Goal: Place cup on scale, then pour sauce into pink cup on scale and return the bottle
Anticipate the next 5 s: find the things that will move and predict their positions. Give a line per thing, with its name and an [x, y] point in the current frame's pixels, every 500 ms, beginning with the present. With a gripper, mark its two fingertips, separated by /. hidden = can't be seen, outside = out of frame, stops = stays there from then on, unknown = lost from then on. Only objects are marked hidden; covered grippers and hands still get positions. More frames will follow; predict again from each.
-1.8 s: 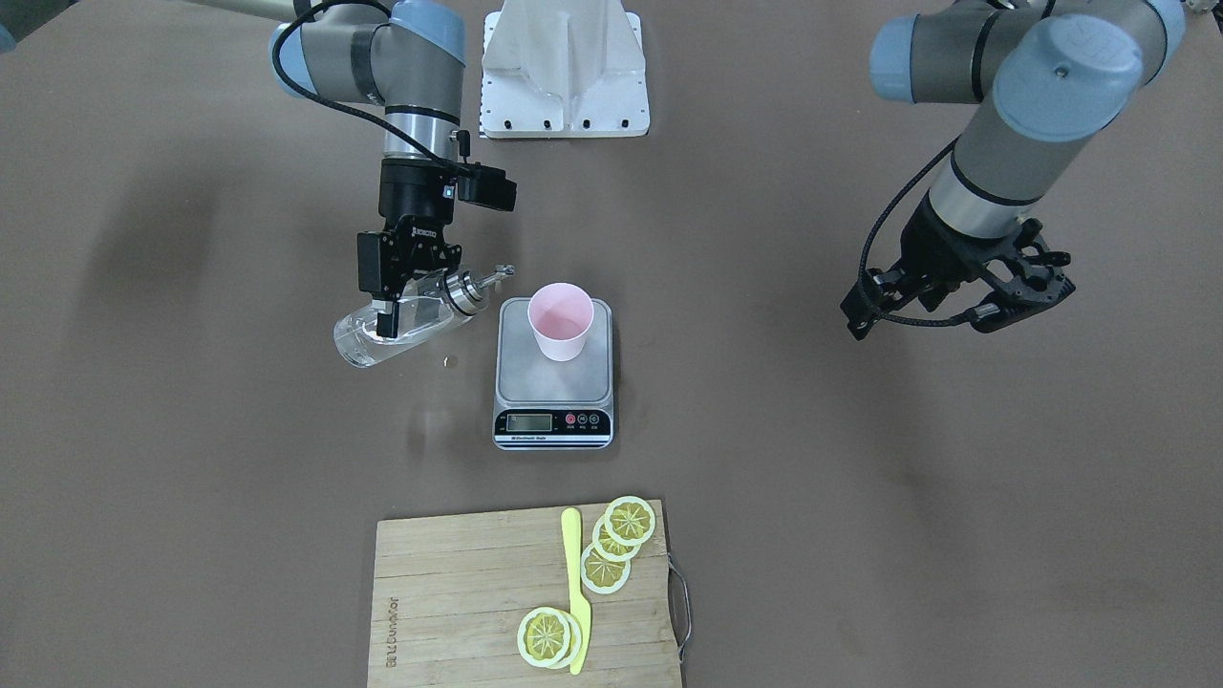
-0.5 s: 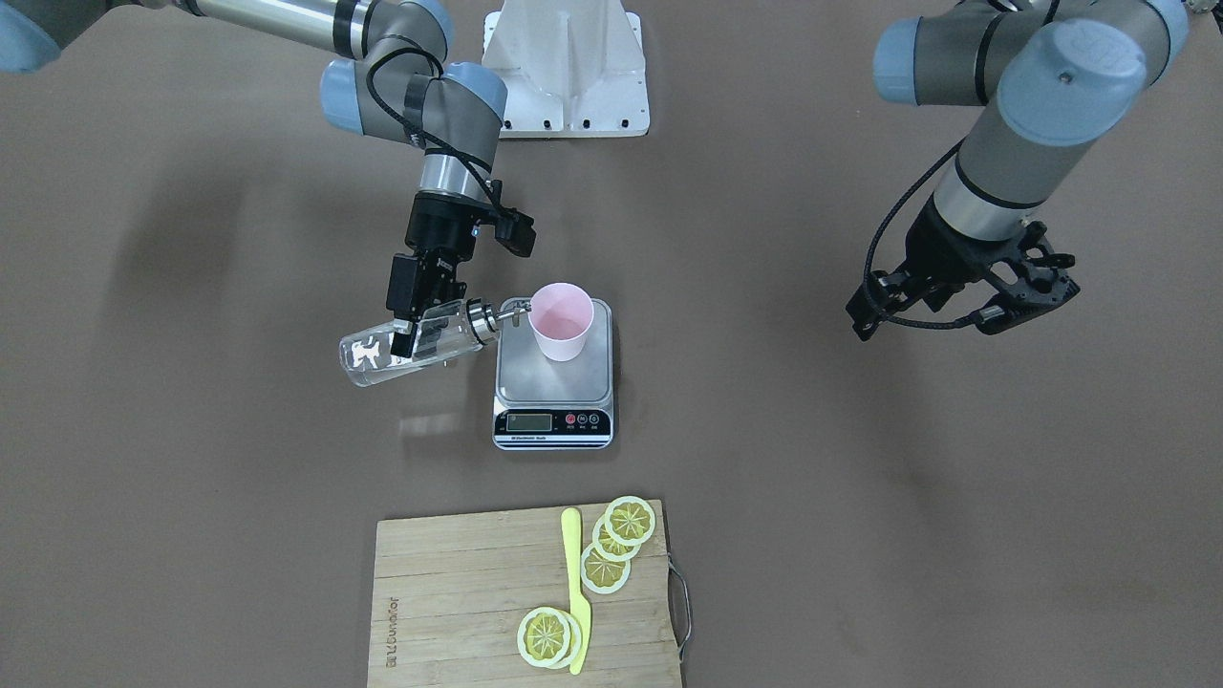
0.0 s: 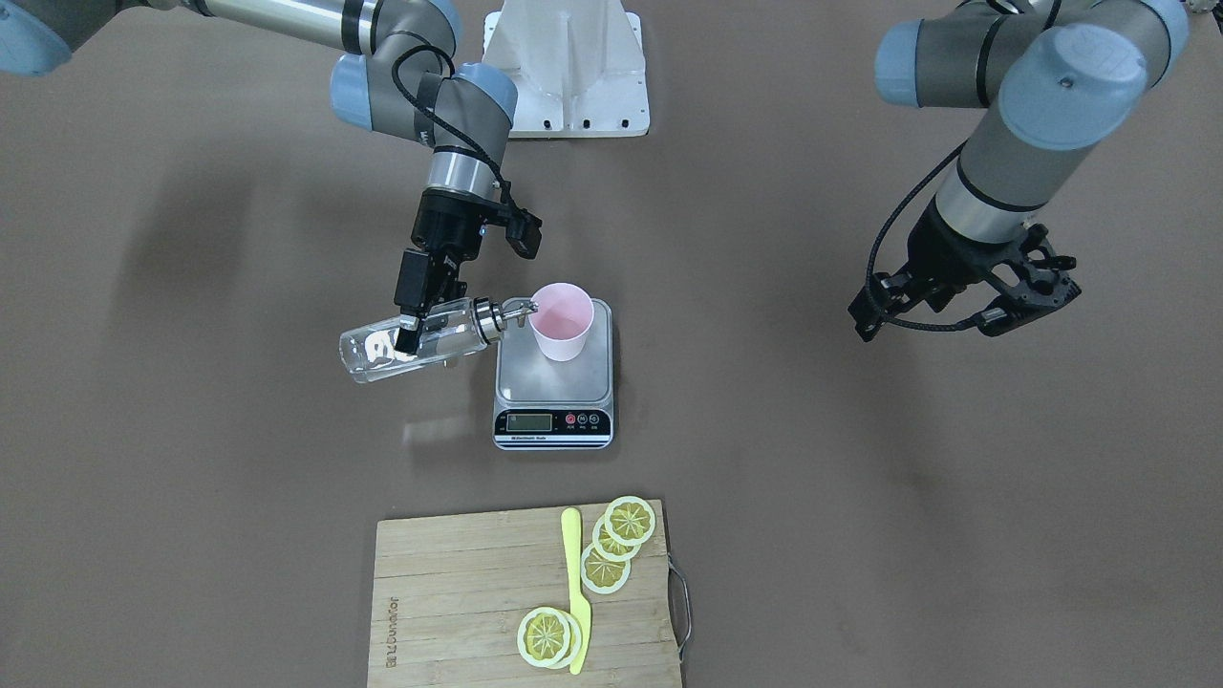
clear glass sauce bottle with metal spout: [424, 338] [425, 335] [426, 332] [425, 329] [424, 327] [426, 327] [427, 328] [429, 329] [396, 340] [346, 357] [295, 374]
robot's right gripper: [423, 362]/[404, 356] [423, 360]/[407, 352] [421, 357]/[409, 348] [421, 354]/[412, 343] [417, 353]/[412, 341] [419, 352]/[413, 340] [440, 351]/[420, 342] [449, 352]/[415, 345] [428, 352]/[379, 348] [407, 360]/[348, 359] [330, 397]/[266, 399]

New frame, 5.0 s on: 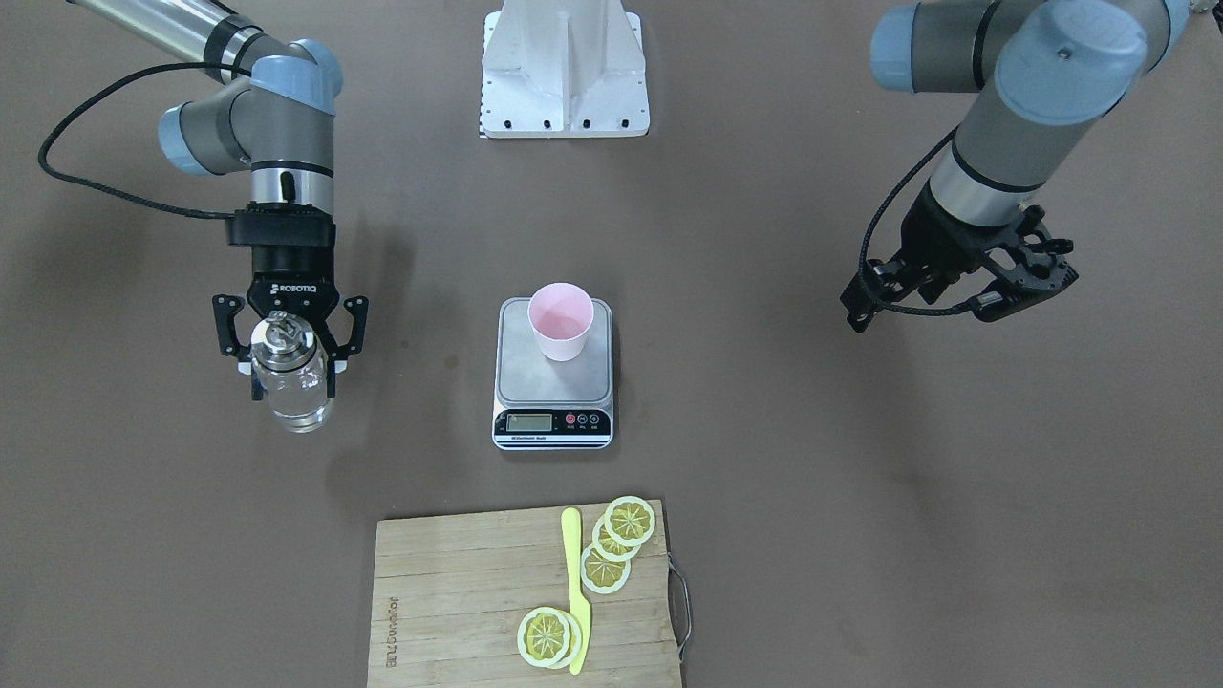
clear glass sauce bottle with metal spout: [292, 375] [259, 401] [221, 433] [192, 459] stops
robot's right gripper: [326, 400]/[262, 402] [263, 455]/[199, 460] [240, 472]/[179, 476] [228, 479]/[168, 481] [228, 482]/[168, 484] [229, 482]/[162, 484] [235, 476]/[151, 479] [217, 459]/[134, 464] [231, 425]/[152, 432] [213, 369]/[135, 378] [163, 282]/[82, 296]

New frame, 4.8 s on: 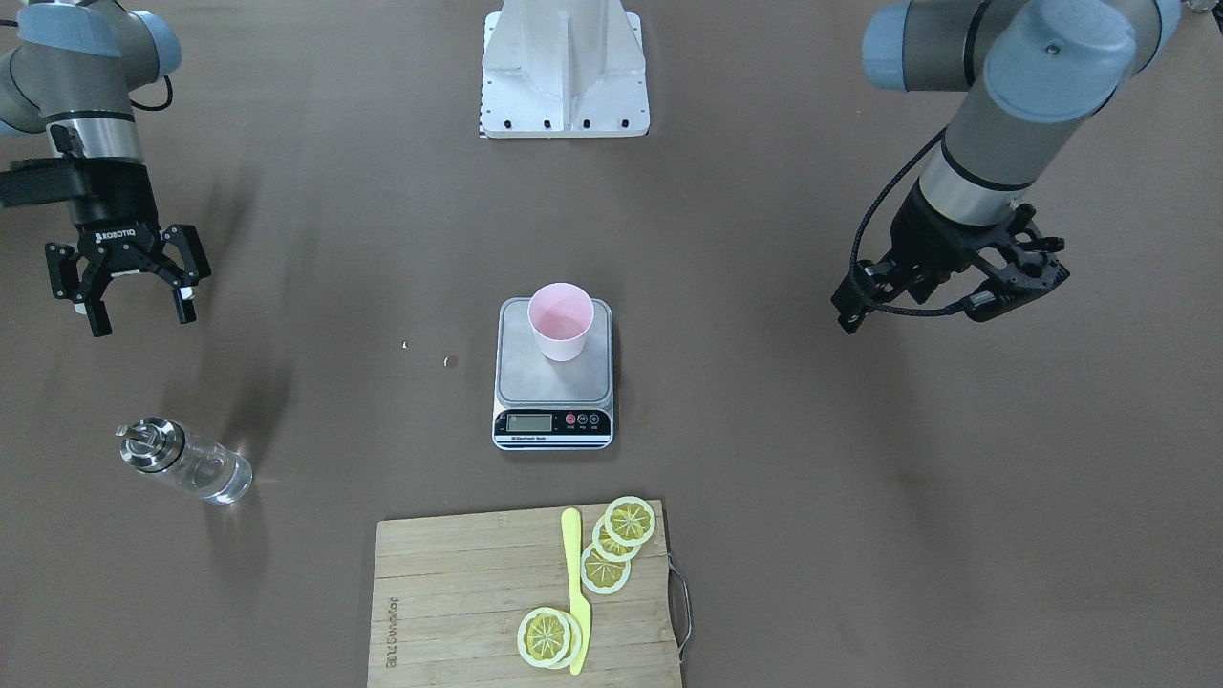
robot's left gripper: [913, 298]/[848, 325] [912, 296]/[847, 323] [911, 292]/[845, 318] [909, 289]/[842, 313] [980, 311]/[906, 331] outside/[1134, 341] outside outside outside outside outside
robot's right gripper: [186, 327]/[107, 338] [140, 254]/[57, 271] [3, 283]/outside outside outside outside outside outside outside outside outside

